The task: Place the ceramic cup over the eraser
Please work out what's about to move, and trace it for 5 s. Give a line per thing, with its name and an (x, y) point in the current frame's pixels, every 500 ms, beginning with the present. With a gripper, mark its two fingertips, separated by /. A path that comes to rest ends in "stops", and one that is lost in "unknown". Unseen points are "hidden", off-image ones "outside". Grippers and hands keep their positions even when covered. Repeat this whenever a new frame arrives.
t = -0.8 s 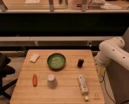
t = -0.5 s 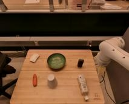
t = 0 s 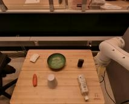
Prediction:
robot's right gripper: (100, 75)/(96, 60) (100, 75)/(96, 60) (100, 75)/(96, 60) (100, 75)/(96, 60) (100, 75)/(96, 60) (93, 74)/(89, 60) (90, 74)/(85, 60) (84, 74)/(78, 60) (80, 76)/(73, 62) (77, 77)/(69, 65) (72, 79)/(62, 67)

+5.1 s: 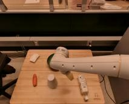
robot's right gripper: (71, 79)/(62, 68) (68, 80)/(57, 70) (66, 81)/(56, 71) (63, 83)/(53, 73) (62, 84)/(52, 74) (62, 84)/(51, 75) (61, 85)/(51, 75) (61, 85)/(50, 76) (61, 85)/(50, 76) (59, 86)/(47, 77) (58, 86)/(47, 77)

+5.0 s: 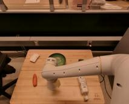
white ceramic cup: (52, 83) (52, 82) (53, 81) (54, 80) (54, 79) (55, 78) (55, 77) (56, 75) (56, 74) (57, 73) (58, 72)
robot's right gripper: (58, 86)/(47, 77) (55, 84)/(50, 80) (58, 84)/(50, 78) (60, 83)/(49, 76) (59, 82)/(51, 76) (59, 81)/(53, 76) (61, 80)/(54, 75) (61, 79)/(54, 75) (59, 76)/(58, 75) (58, 72)/(58, 72) (59, 68)/(58, 68)

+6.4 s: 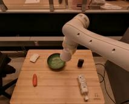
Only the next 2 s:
white ceramic cup: (66, 54) (68, 58) (70, 60) (73, 58) (80, 56)
robot's right gripper: (69, 51)/(69, 51) (71, 54)/(71, 54) (74, 58)/(73, 58) (75, 55)/(74, 55) (84, 52)/(83, 51)

